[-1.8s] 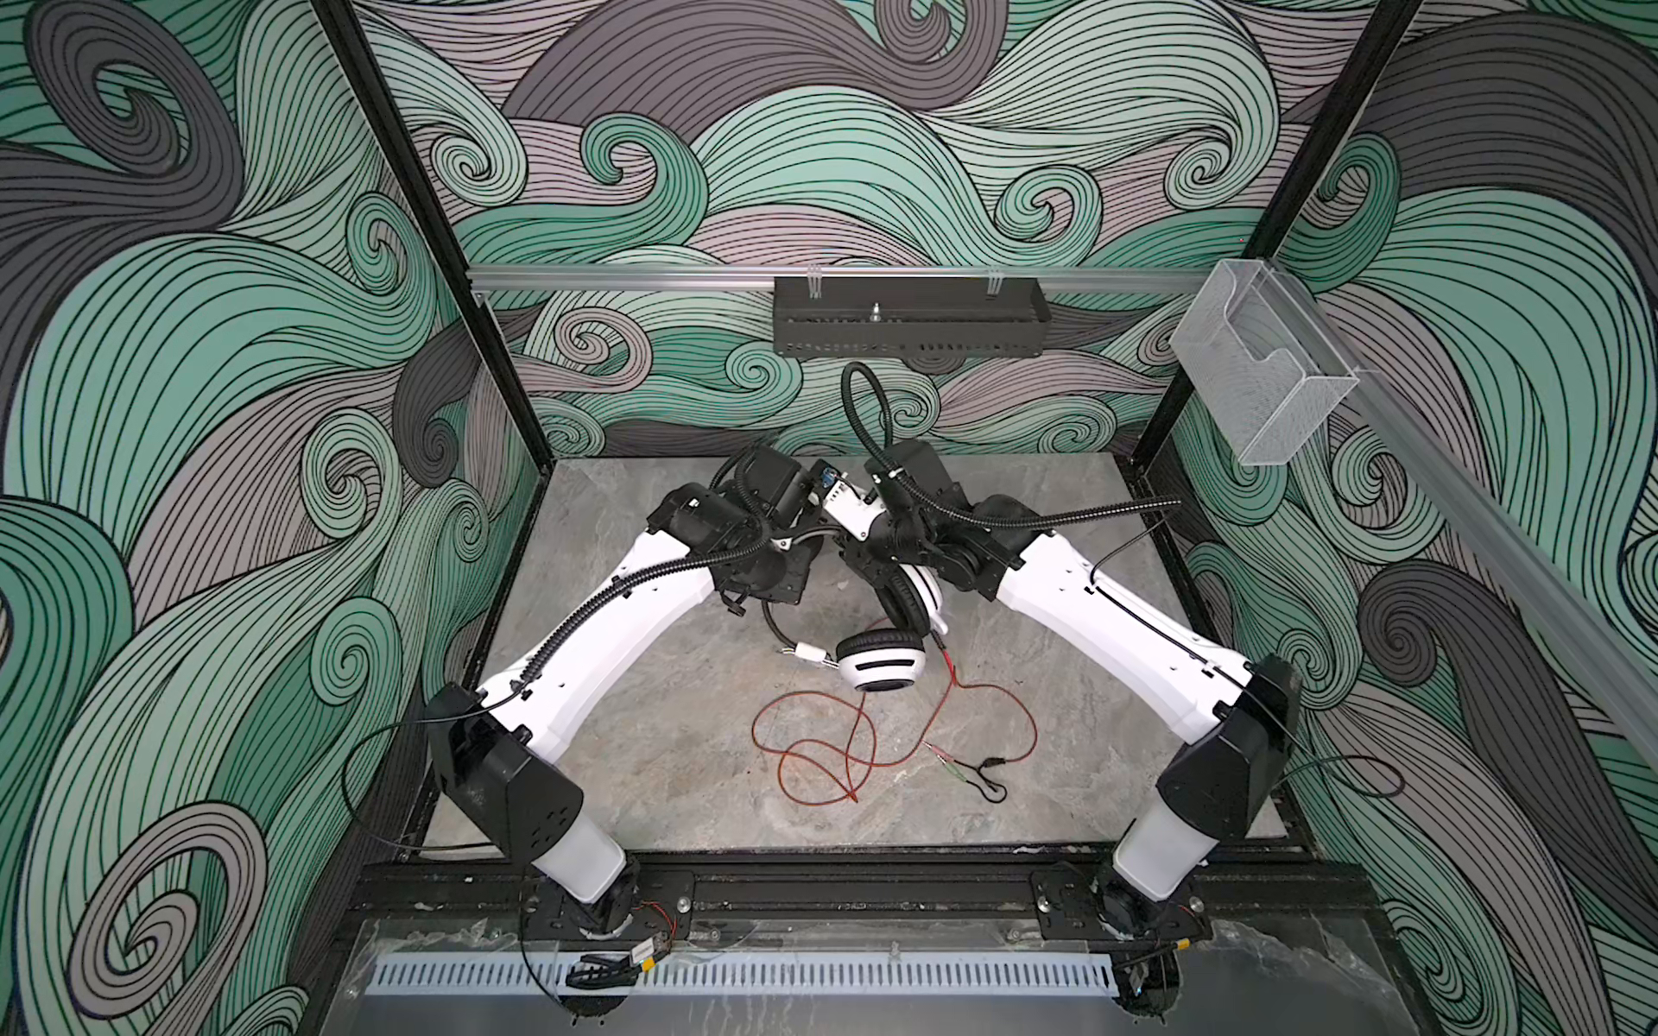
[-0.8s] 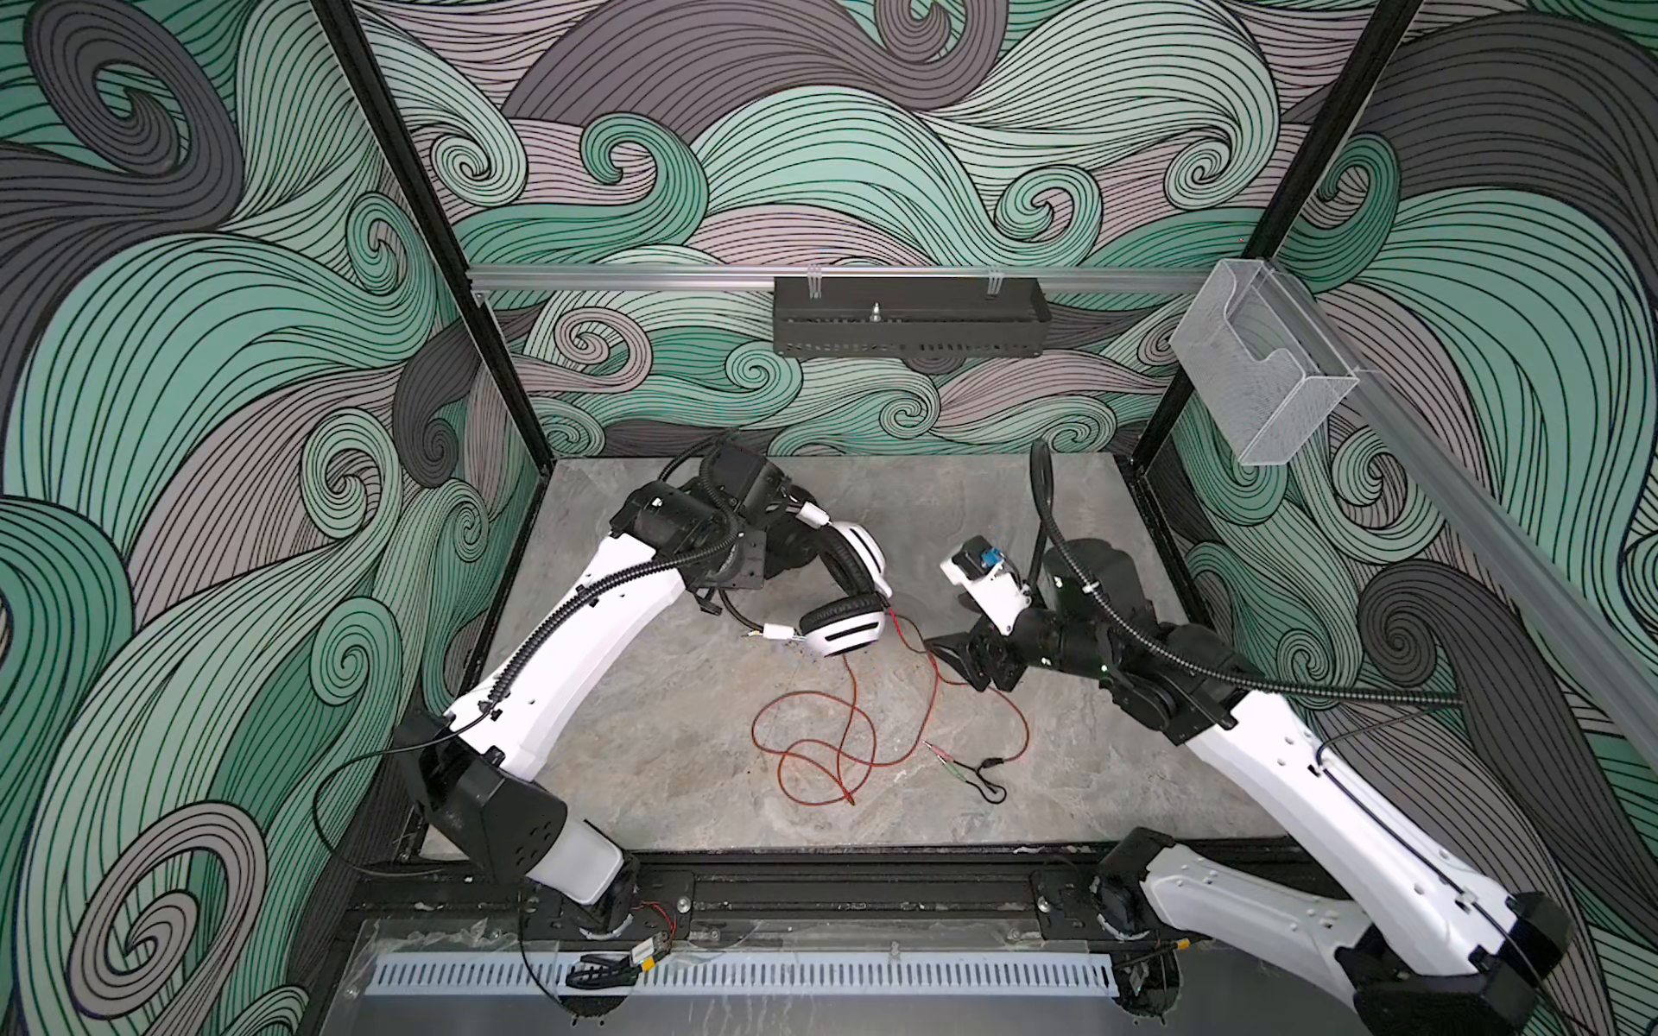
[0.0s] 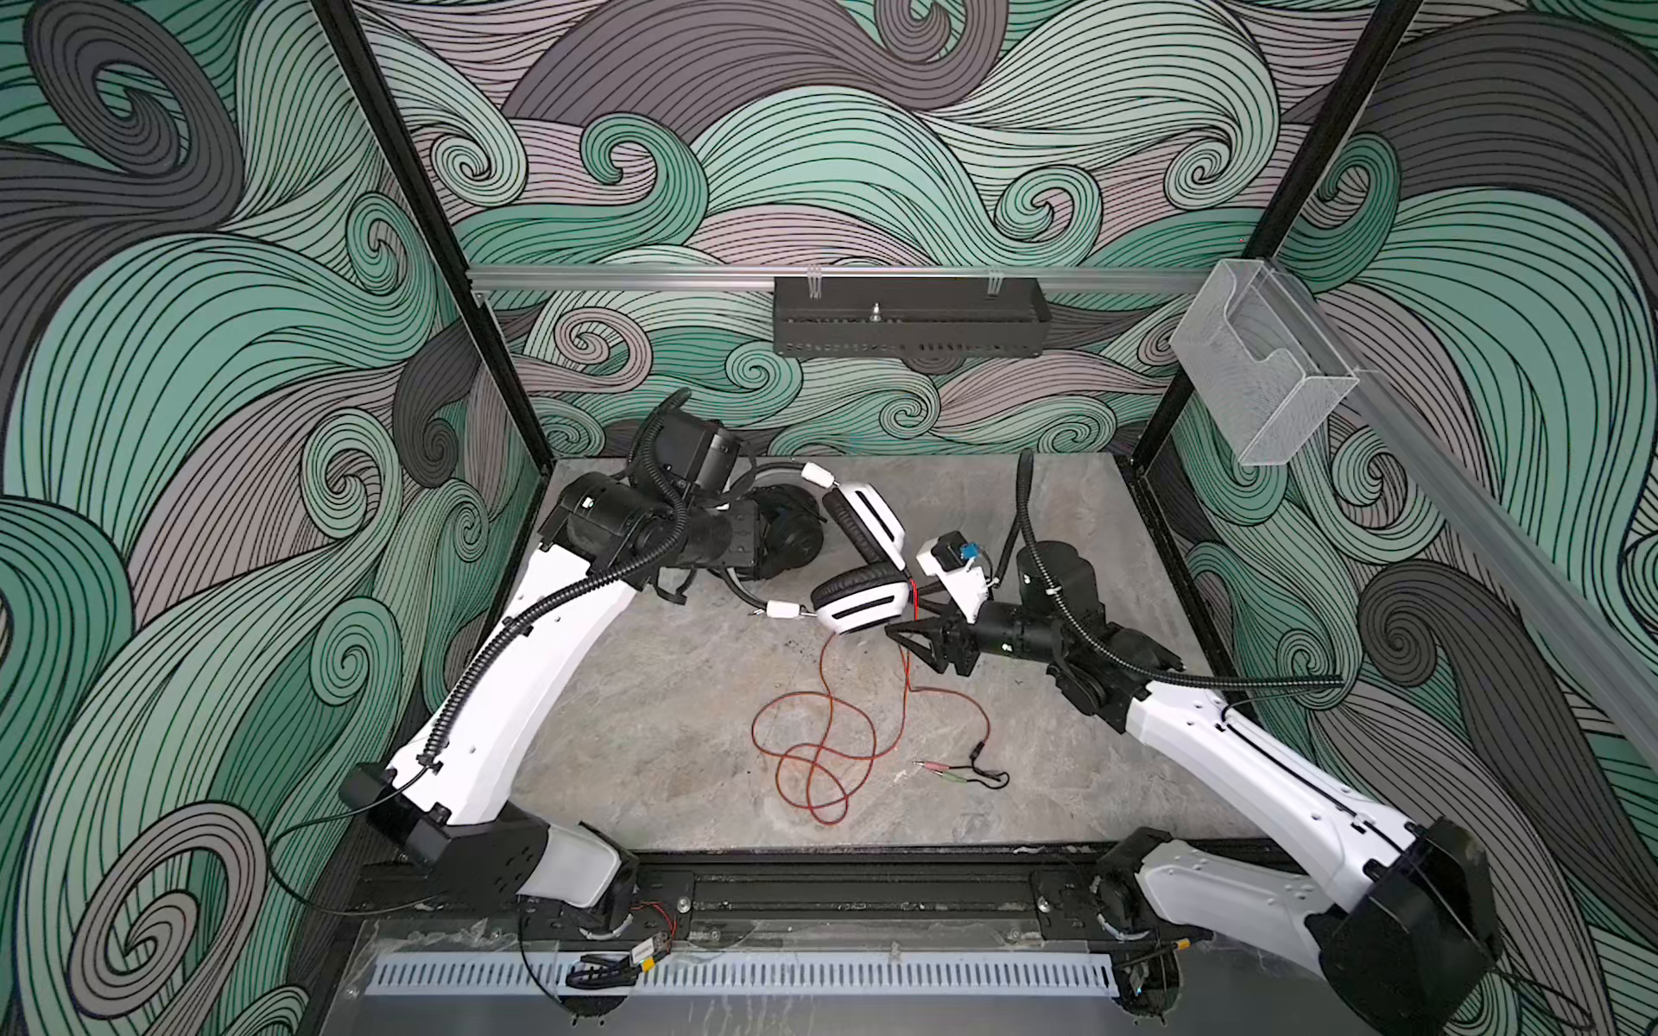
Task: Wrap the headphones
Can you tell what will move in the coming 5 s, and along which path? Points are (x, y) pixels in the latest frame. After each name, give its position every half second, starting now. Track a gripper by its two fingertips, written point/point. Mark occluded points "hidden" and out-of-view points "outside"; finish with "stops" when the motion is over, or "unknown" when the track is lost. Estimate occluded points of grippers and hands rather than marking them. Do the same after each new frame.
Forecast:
white and black headphones with red cable: (816, 546) (816, 518) (819, 510) (805, 498) (784, 515) (810, 584) (844, 631) (878, 679) (889, 675) (900, 635) (910, 571)
robot's left gripper: (736, 538)/(739, 538) (736, 512)/(739, 511) (738, 509)/(742, 508) (722, 504)/(726, 503) (683, 521)/(687, 520) (747, 566)/(750, 568) (792, 605)/(795, 607) (822, 621)/(824, 623) (832, 628)/(834, 629) (845, 577)/(848, 578) (837, 477)/(841, 477)
robot's right gripper: (887, 629)/(907, 598) (887, 617)/(900, 595) (875, 609)/(888, 586) (888, 609)/(889, 608) (968, 543)/(969, 541) (892, 536)/(892, 535) (897, 559)/(897, 557) (906, 565)/(914, 545) (926, 558)/(948, 521) (951, 535)/(988, 500) (918, 572)/(945, 541)

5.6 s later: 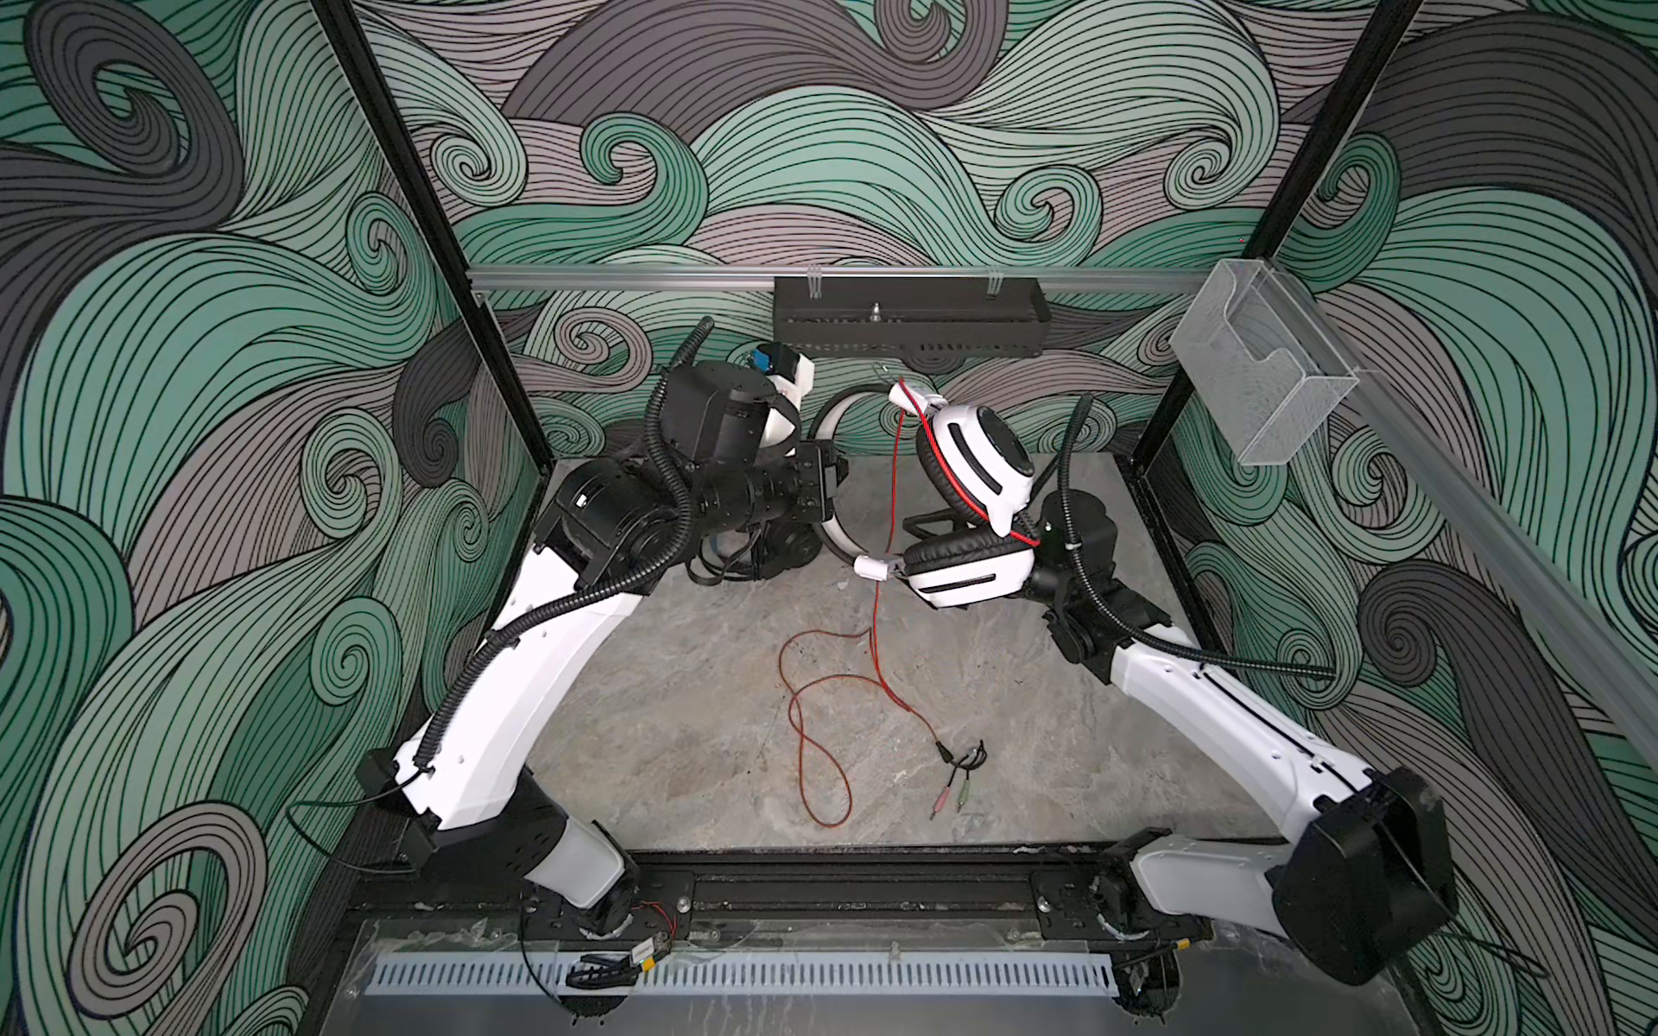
white and black headphones with red cable: (922, 495) (927, 482) (906, 427) (874, 388) (845, 387) (847, 391) (842, 409) (858, 458) (863, 532) (863, 541) (859, 551)
robot's left gripper: (844, 470)/(847, 470) (844, 462)/(847, 462) (825, 420)/(828, 419) (771, 393)/(775, 392) (754, 405)/(757, 403) (761, 422)/(764, 421) (746, 424)/(749, 422) (759, 442)/(762, 442) (765, 468)/(768, 469) (768, 480)/(772, 482) (776, 488)/(779, 489)
robot's right gripper: (882, 560)/(902, 525) (853, 551)/(861, 533) (844, 595)/(847, 588) (850, 619)/(850, 618) (846, 644)/(847, 643) (842, 641)/(842, 640) (844, 639)/(844, 637) (866, 607)/(866, 605) (898, 572)/(899, 570) (901, 586)/(901, 585) (874, 594)/(874, 593)

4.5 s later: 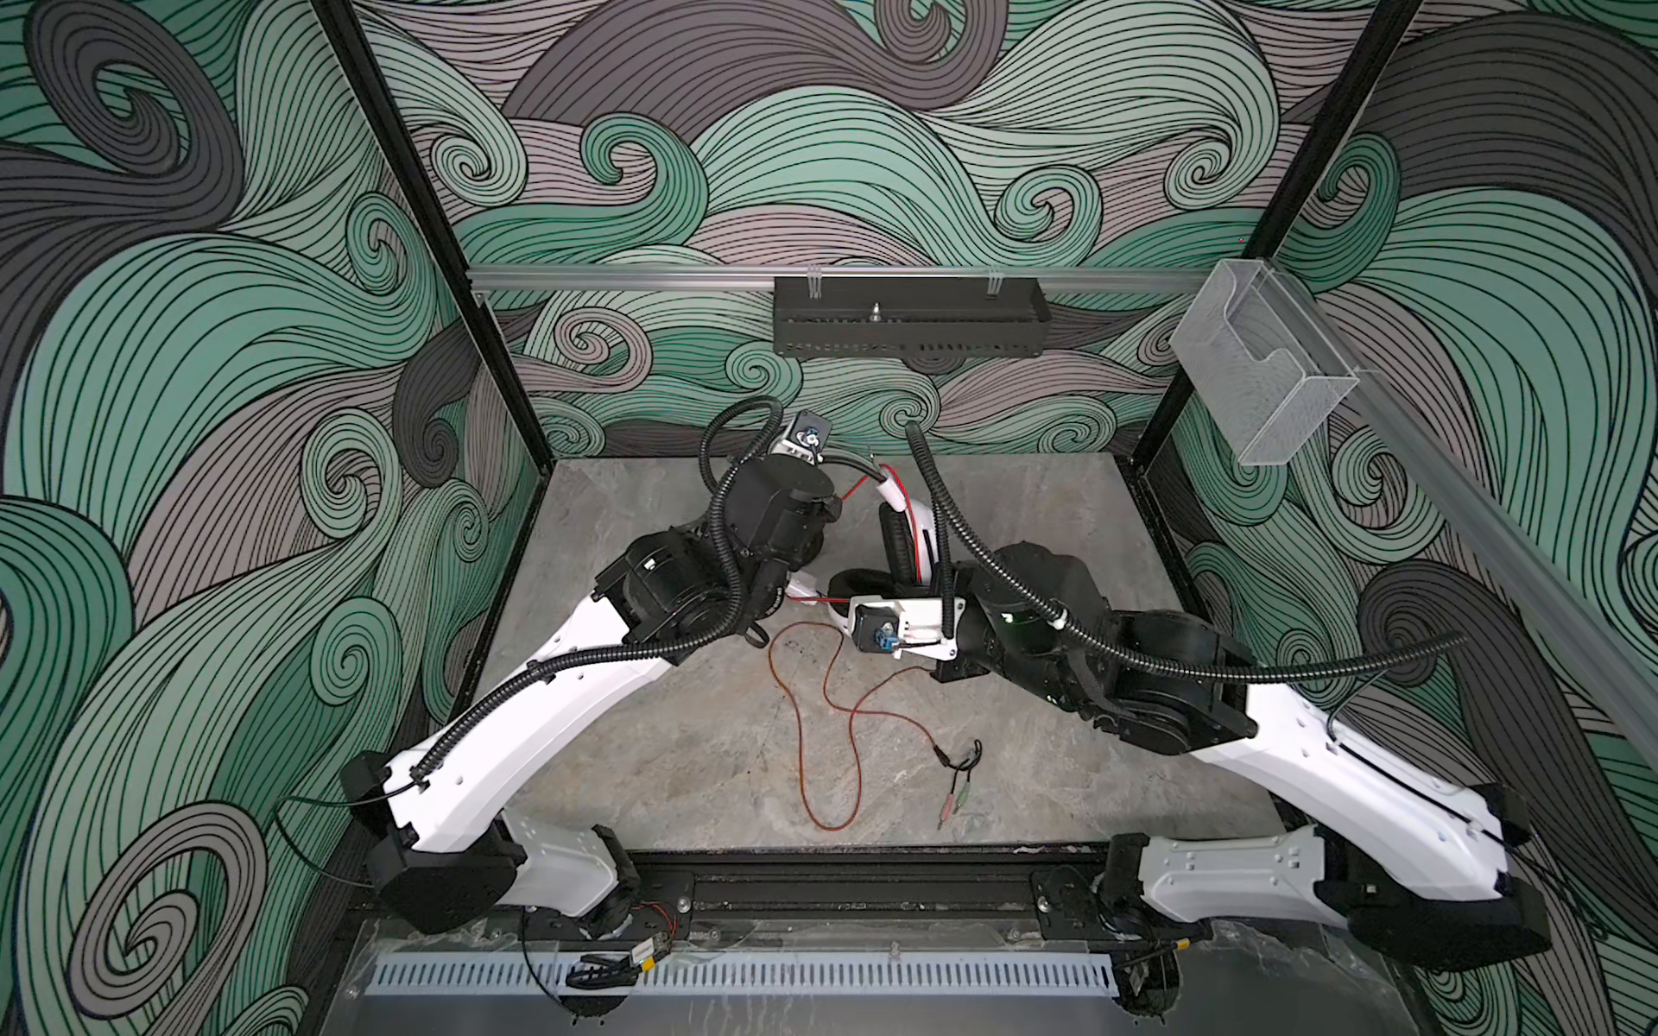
white and black headphones with red cable: (863, 541) (859, 551) (859, 560) (863, 566) (863, 564) (863, 562) (863, 562) (835, 580) (825, 575) (834, 541) (836, 508)
robot's left gripper: (768, 480)/(772, 482) (776, 488)/(779, 489) (778, 490)/(782, 491) (785, 494)/(788, 495) (775, 500)/(778, 501) (766, 493)/(770, 495) (768, 484)/(771, 485) (747, 507)/(749, 508) (752, 511)/(755, 513) (753, 491)/(757, 492) (748, 483)/(751, 484)
robot's right gripper: (901, 586)/(901, 585) (874, 594)/(874, 593) (848, 613)/(849, 611) (867, 596)/(867, 594) (840, 623)/(840, 621) (881, 597)/(882, 596) (899, 593)/(900, 591) (963, 547)/(965, 540) (940, 564)/(959, 526) (944, 681)/(969, 611) (894, 661)/(907, 629)

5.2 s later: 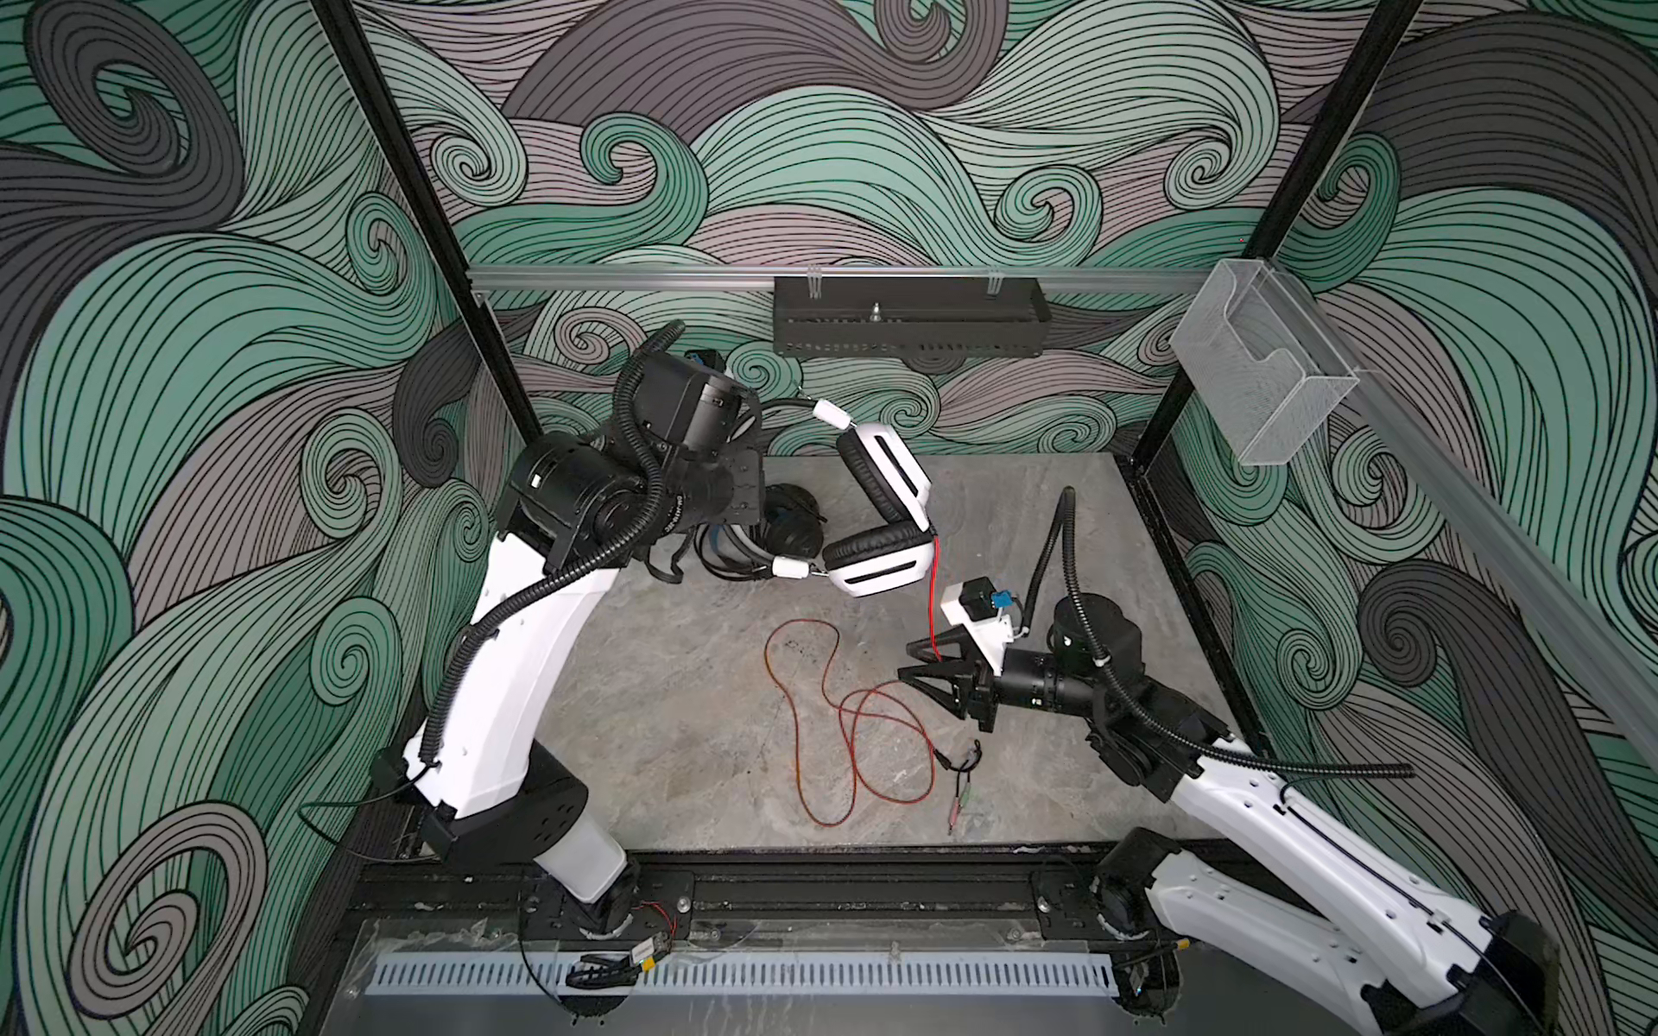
white and black headphones with red cable: (834, 497) (808, 461) (810, 484) (813, 506) (841, 593) (872, 655) (884, 670) (902, 669) (921, 653) (931, 608) (931, 537)
robot's left gripper: (739, 479)/(743, 479) (717, 463)/(721, 462) (681, 466)/(684, 465) (698, 460)/(701, 459) (791, 553)/(793, 554) (819, 581)/(822, 583) (836, 597)/(839, 599) (853, 608)/(855, 609) (871, 595)/(873, 597) (882, 533)/(884, 535) (862, 481)/(865, 481)
robot's right gripper: (899, 672)/(907, 650) (899, 675)/(900, 673) (907, 661)/(908, 660) (980, 557)/(980, 556) (919, 514)/(920, 513) (918, 537)/(918, 536) (921, 549)/(930, 523) (941, 562)/(964, 509) (942, 579)/(972, 526) (924, 567)/(950, 521) (906, 594)/(921, 564)

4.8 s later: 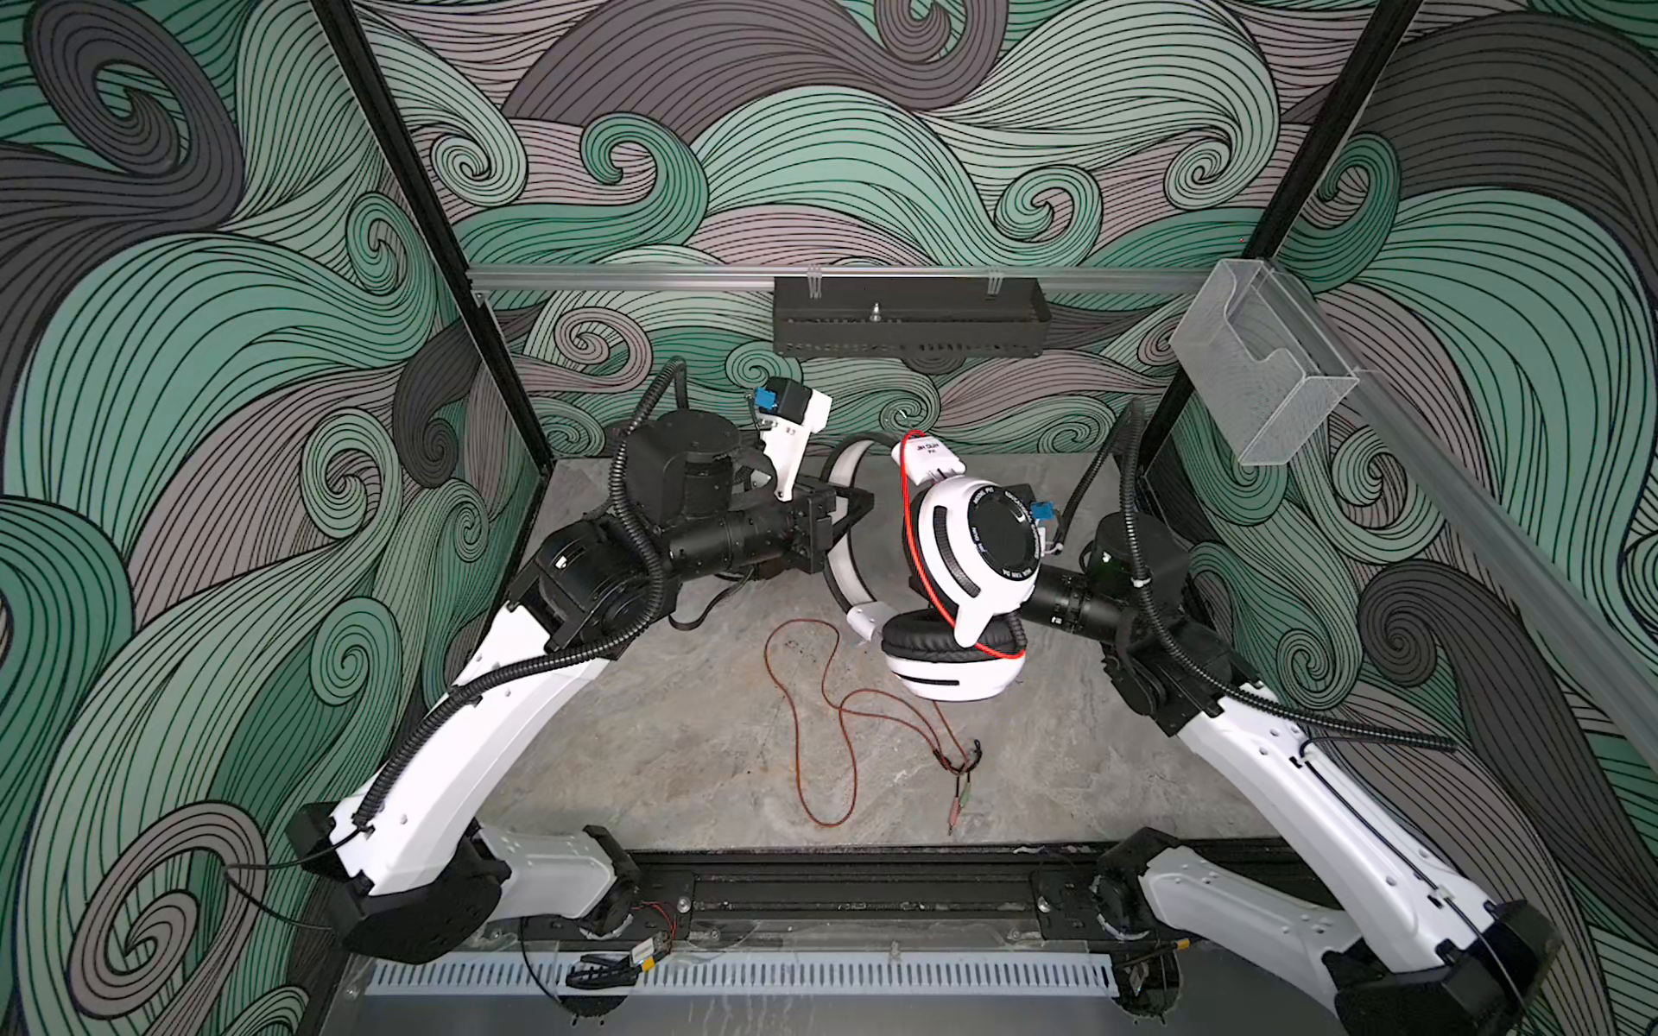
white and black headphones with red cable: (933, 567) (927, 492) (915, 447) (890, 388) (893, 373) (875, 356) (857, 347) (861, 442) (867, 568) (870, 608) (880, 636)
robot's left gripper: (869, 501)/(872, 502) (856, 451)/(859, 451) (843, 424)/(846, 424) (799, 369)/(802, 368) (813, 365)/(816, 364) (800, 360)/(803, 358) (764, 345)/(766, 343) (763, 407)/(766, 407) (776, 520)/(778, 522) (799, 573)/(802, 575) (822, 557)/(825, 559)
robot's right gripper: (911, 579)/(930, 543) (897, 613)/(909, 589) (885, 643)/(889, 630) (893, 655)/(893, 654) (884, 658)/(890, 646) (880, 656)/(880, 655) (883, 693)/(883, 692) (910, 646)/(911, 645) (941, 577)/(942, 576) (949, 553)/(950, 551) (937, 555)/(938, 553)

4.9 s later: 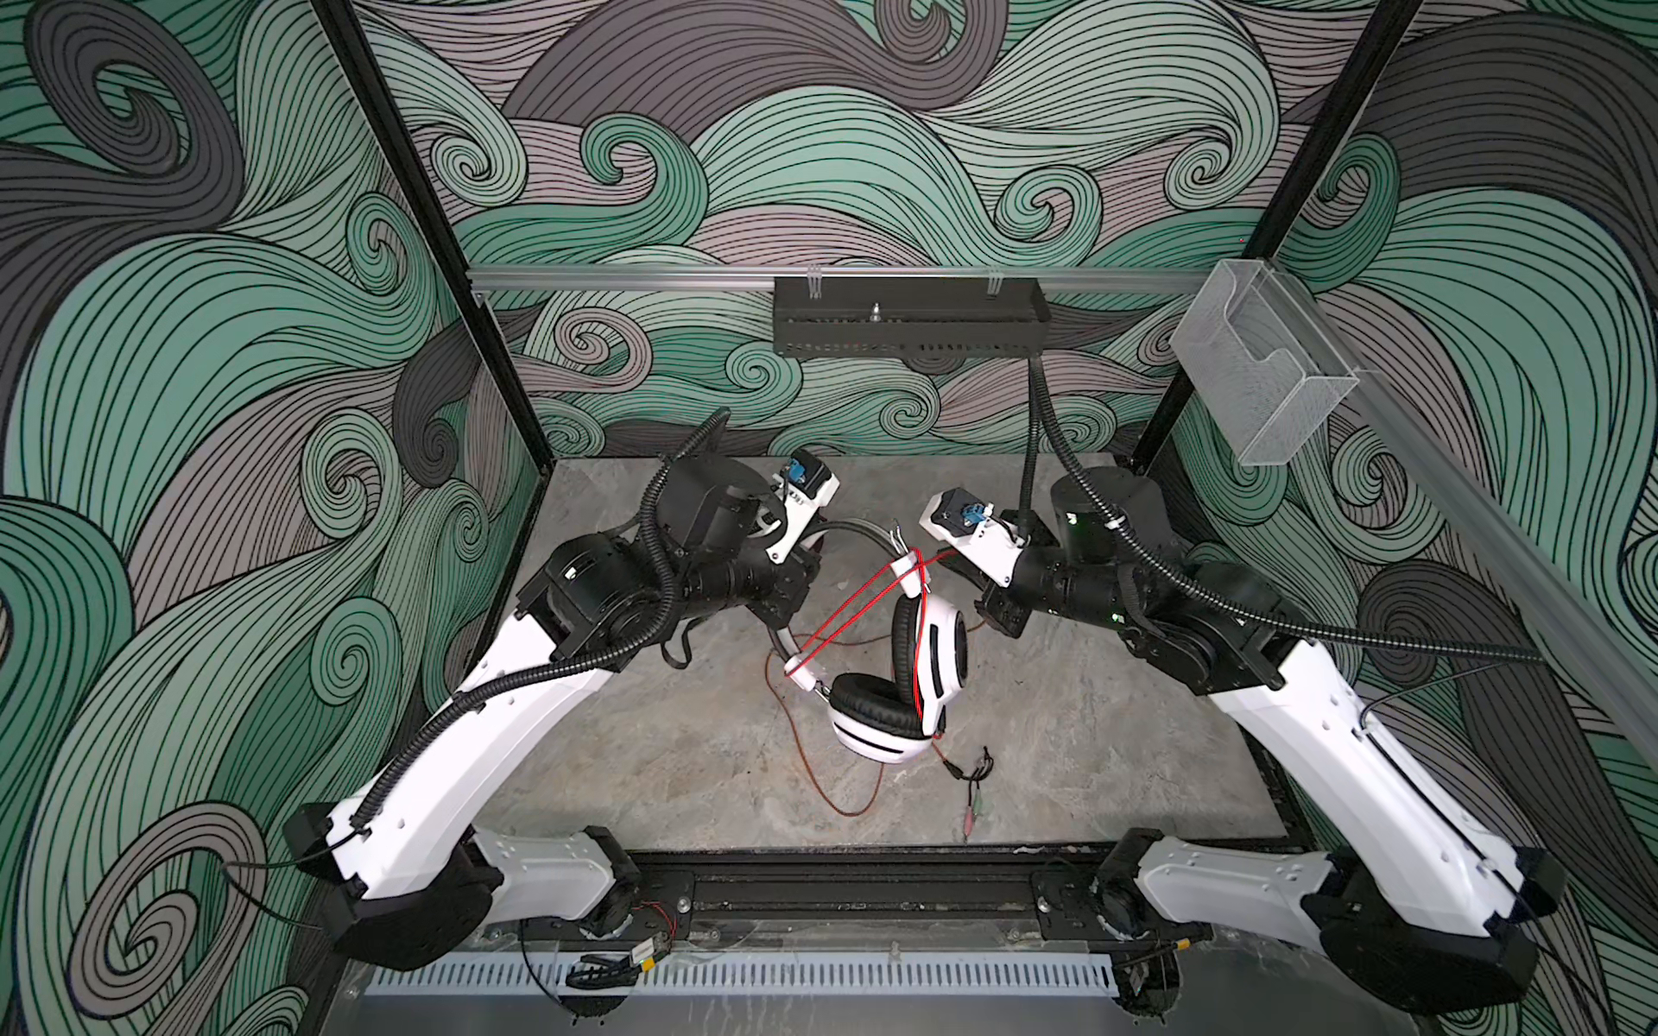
white and black headphones with red cable: (873, 640) (910, 623) (940, 548) (964, 458) (967, 398) (943, 355) (889, 352) (873, 544) (839, 607) (858, 644) (899, 647)
robot's left gripper: (815, 560)/(818, 562) (855, 523)/(858, 525) (879, 469)/(882, 470) (885, 365)/(888, 365) (891, 362)/(894, 362) (863, 334)/(865, 333) (797, 353)/(801, 352) (795, 512)/(798, 513) (758, 549)/(761, 551) (797, 593)/(800, 595) (838, 564)/(841, 566)
robot's right gripper: (941, 556)/(942, 555) (938, 546)/(945, 533) (913, 560)/(921, 540) (891, 585)/(897, 569) (865, 589)/(875, 561) (850, 635)/(850, 634) (858, 678)/(858, 677) (870, 633)/(870, 632) (918, 563)/(919, 562) (915, 563)/(915, 562) (930, 538)/(933, 533)

